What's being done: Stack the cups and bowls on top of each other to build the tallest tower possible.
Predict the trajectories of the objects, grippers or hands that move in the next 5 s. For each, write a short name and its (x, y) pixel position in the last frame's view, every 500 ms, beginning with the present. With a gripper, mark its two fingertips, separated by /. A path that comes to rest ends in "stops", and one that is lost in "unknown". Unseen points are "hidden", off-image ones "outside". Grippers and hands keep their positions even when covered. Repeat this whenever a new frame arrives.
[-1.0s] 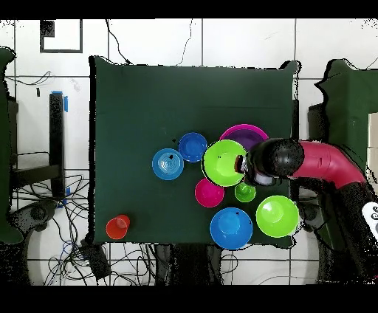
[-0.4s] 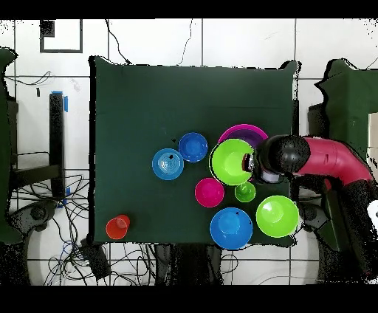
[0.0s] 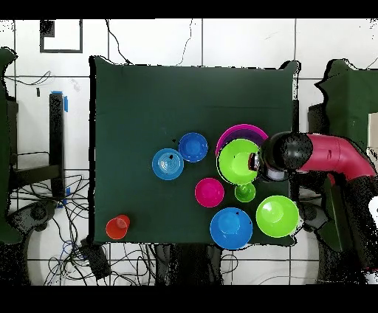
gripper: (262, 168)/(262, 168) (263, 167)/(263, 167) (259, 167)/(259, 167) (256, 167)/(256, 167) (257, 166)/(257, 166) (257, 166)/(257, 166) (256, 163)/(261, 165) (257, 161)/(268, 163) (258, 158)/(270, 160) (255, 158)/(267, 161) (239, 161)/(252, 163)

